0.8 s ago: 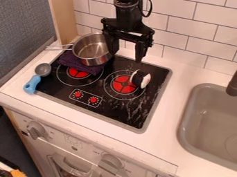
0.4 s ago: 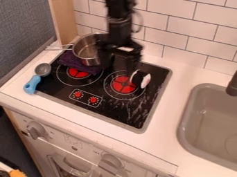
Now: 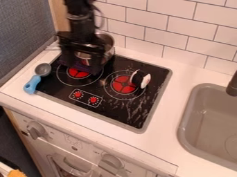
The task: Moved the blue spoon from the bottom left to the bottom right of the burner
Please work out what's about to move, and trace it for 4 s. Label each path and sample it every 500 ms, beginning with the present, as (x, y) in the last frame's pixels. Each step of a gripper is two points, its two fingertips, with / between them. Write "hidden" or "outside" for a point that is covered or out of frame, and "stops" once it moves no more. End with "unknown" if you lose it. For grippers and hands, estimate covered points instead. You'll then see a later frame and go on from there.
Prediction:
blue-handled spoon: (37, 78) (37, 78) (37, 78) (37, 78) (38, 78) (37, 78) (52, 78) (81, 88) (106, 99)
black robot gripper: (70, 66)/(95, 73) (55, 73)/(79, 80) (40, 79)/(63, 86) (25, 86)/(46, 93) (25, 88)/(41, 93) (27, 87)/(38, 91) (42, 86)/(55, 90) (73, 95)/(87, 99) (97, 107)/(112, 111)

